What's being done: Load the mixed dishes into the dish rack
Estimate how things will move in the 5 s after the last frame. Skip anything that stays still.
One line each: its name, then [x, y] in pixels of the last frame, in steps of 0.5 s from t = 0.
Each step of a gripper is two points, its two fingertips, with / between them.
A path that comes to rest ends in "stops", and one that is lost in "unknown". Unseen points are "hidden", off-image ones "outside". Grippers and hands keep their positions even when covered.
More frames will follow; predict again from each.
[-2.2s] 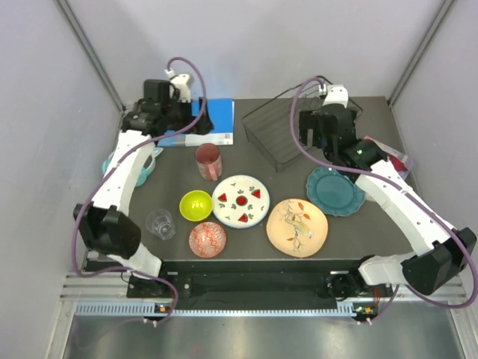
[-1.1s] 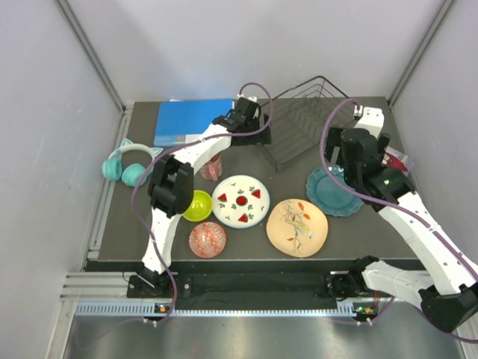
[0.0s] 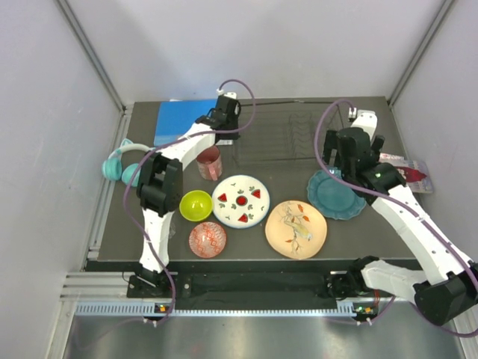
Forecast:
red and blue patterned bowl: [208, 239] [208, 239] [208, 239] [208, 239] [208, 239] [211, 245] [244, 196] [295, 112] [328, 101] [324, 118] [324, 116]
robot's left gripper: [231, 135]/[235, 135] [215, 136]/[238, 136] [164, 113]/[191, 114] [143, 155]/[167, 151] [147, 152]/[170, 147] [146, 150]/[170, 146] [145, 149]/[169, 144] [143, 149]/[167, 145] [141, 150]/[165, 147] [140, 155]/[165, 151] [138, 158]/[162, 154]
robot's right gripper: [332, 151]/[363, 155] [324, 153]/[354, 156] [250, 172]/[273, 159] [226, 216]/[239, 196] [216, 236]/[226, 216] [220, 238]/[222, 235] [227, 225]/[228, 225] [298, 115]/[299, 114] [335, 99]/[335, 98] [329, 111]/[329, 111] [328, 114]/[328, 114]

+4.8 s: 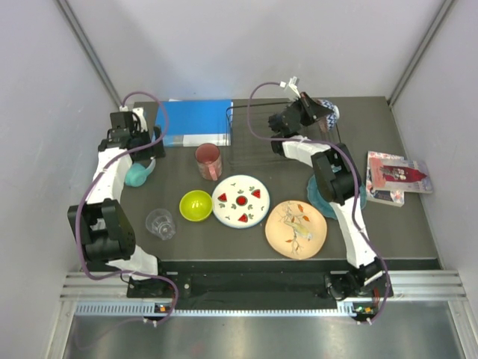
red and blue patterned bowl: [326, 115] [321, 117] [318, 126] stops
robot's right gripper: [331, 111]/[331, 111] [325, 114]/[326, 114] [322, 119]/[326, 115] [319, 117]/[330, 107] [269, 128]/[289, 115] [291, 95]/[346, 95] [208, 122]/[242, 107] [219, 203]/[240, 184] [207, 201]/[228, 184] [202, 207]/[218, 191] [204, 211]/[213, 201]

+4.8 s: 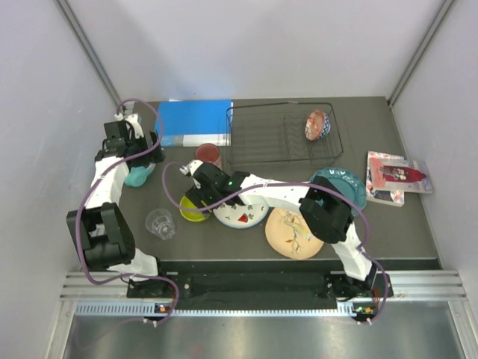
lime green bowl: [196, 206] [203, 195] [210, 183] [229, 167] hidden [326, 138] [324, 141] [322, 144] [323, 147] stops
robot's left gripper: [140, 161]/[164, 156] [140, 163]/[163, 158] [141, 164]/[164, 159] [140, 164]/[163, 159] [141, 166]/[164, 161] [141, 165]/[164, 160] [142, 166]/[165, 161] [142, 166]/[165, 161] [142, 166]/[165, 161] [141, 160]/[164, 155] [172, 154]/[194, 157]
robot's right gripper: [201, 210]/[215, 196] [206, 206]/[208, 204] [209, 200]/[210, 199] [243, 152]/[244, 151] [334, 132]/[336, 132] [335, 137]/[336, 136] [337, 136]/[338, 136] [332, 142]/[333, 142] [318, 148]/[331, 142] [307, 138]/[331, 137] [285, 187]/[309, 181]

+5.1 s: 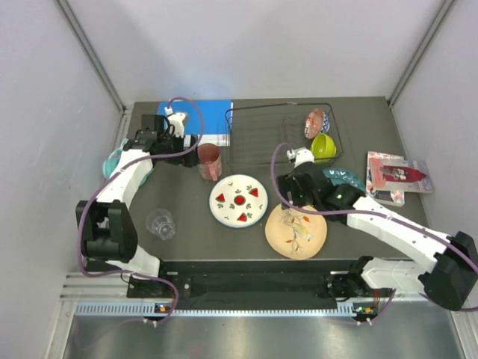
robot's left gripper: [177, 157]/[198, 161] [177, 180]/[197, 186] [176, 199]/[195, 208] [189, 203]/[203, 218] [201, 199]/[214, 216] [203, 199]/[216, 217] [203, 199]/[216, 216] [203, 199]/[216, 217] [204, 198]/[216, 216] [204, 199]/[216, 216] [207, 210]/[211, 214]
robot's right gripper: [281, 196]/[303, 189] [264, 195]/[282, 190] [260, 196]/[275, 192] [254, 193]/[266, 189] [255, 191]/[264, 188] [264, 190]/[265, 189] [263, 188]/[265, 188] [247, 179]/[249, 178] [241, 185]/[244, 182] [240, 185]/[243, 183] [237, 183]/[239, 181]

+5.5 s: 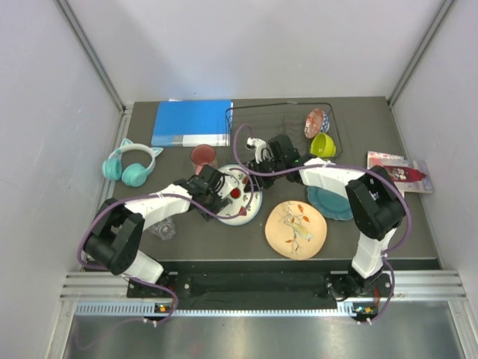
white watermelon plate: [235, 194] [237, 197] [234, 214] [239, 174] [257, 105] [285, 102] [291, 114] [288, 123] [293, 119] stops
robot's left gripper: [200, 201]/[211, 214] [195, 197]/[211, 214] [169, 185]/[190, 198] [161, 187]/[182, 197] [150, 188]/[172, 194] [139, 188]/[161, 187] [144, 186]/[165, 184] [145, 186]/[165, 182] [146, 186]/[166, 182] [146, 186]/[166, 182] [138, 161]/[159, 160]
robot's right gripper: [244, 193]/[246, 191] [247, 197]/[250, 195] [246, 212]/[248, 210] [251, 170]/[253, 168] [273, 108]/[276, 105] [294, 103]/[295, 100] [299, 111]/[300, 108] [296, 119]/[296, 116] [302, 122]/[306, 106] [299, 121]/[310, 98] [311, 136]/[338, 119]

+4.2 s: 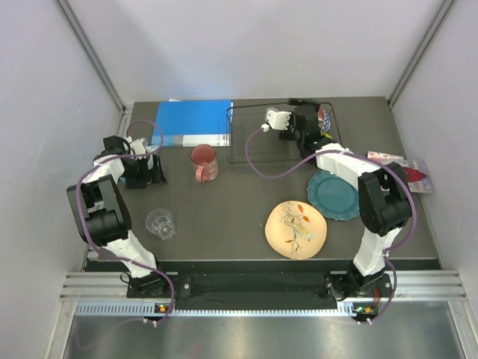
peach plate with bird design: [296, 230] [296, 230] [296, 230] [296, 230] [295, 230] [292, 229] [280, 227] [276, 227] [275, 227] stops
robot's left gripper: [146, 186]/[166, 182] [145, 182]/[165, 179] [147, 144]/[169, 150] [213, 154]/[224, 177] [227, 171]/[234, 194] [232, 193]/[234, 216] [241, 199]/[241, 223] [233, 212]/[232, 236] [234, 213]/[234, 237] [242, 211]/[240, 234] [242, 211]/[241, 234]
robot's right gripper: [303, 123]/[310, 100] [302, 130]/[317, 107] [307, 150]/[336, 139] [311, 206]/[338, 211] [309, 229]/[334, 239] [298, 217]/[319, 225] [288, 211]/[304, 216] [276, 204]/[293, 207] [283, 217]/[300, 220] [278, 218]/[291, 221] [282, 222]/[294, 223]

